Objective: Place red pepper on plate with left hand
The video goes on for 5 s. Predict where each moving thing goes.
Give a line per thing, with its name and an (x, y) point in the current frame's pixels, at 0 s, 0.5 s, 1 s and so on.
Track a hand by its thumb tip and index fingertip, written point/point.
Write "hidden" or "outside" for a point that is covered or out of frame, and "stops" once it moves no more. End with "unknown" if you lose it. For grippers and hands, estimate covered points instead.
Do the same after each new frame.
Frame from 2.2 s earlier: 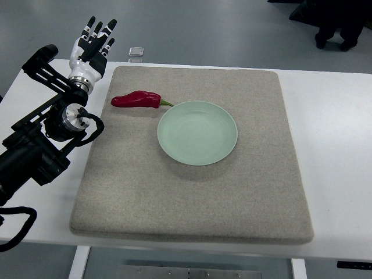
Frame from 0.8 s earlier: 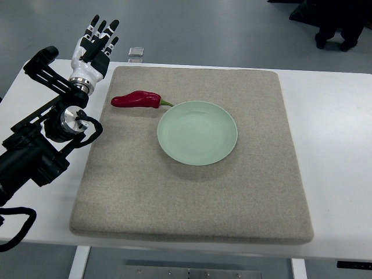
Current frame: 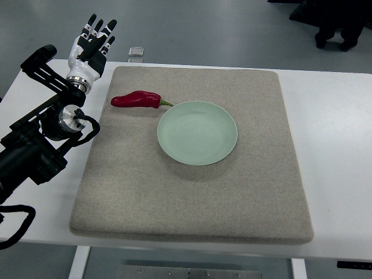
black and white robot hand: (115, 21)/(95, 15) (130, 18)/(102, 2) (148, 39)/(128, 1) (155, 65)/(151, 10) (151, 84)/(160, 33) (146, 99)/(161, 53) (143, 105)/(160, 62) (143, 108)/(161, 71) (144, 108)/(159, 79) (144, 109)/(157, 87) (145, 108)/(156, 92)

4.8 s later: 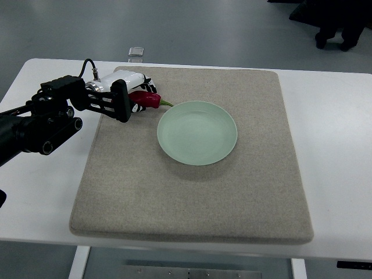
red pepper: (141, 100) (141, 100) (142, 100) (143, 98) (151, 84) (179, 89) (192, 105) (201, 118) (199, 124) (200, 126) (201, 127)
black and white robot hand: (145, 109)/(156, 92) (145, 107)/(155, 92) (146, 107)/(156, 93) (148, 105)/(156, 91) (156, 91)/(163, 77) (181, 97)/(192, 82) (192, 114)/(205, 100) (200, 126)/(214, 113) (198, 131)/(212, 119) (197, 133)/(218, 112) (195, 131)/(223, 94)

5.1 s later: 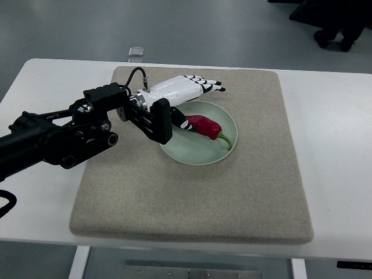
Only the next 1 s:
black and white robot hand: (195, 130)/(224, 90) (179, 58)/(169, 8) (138, 35)/(108, 12)

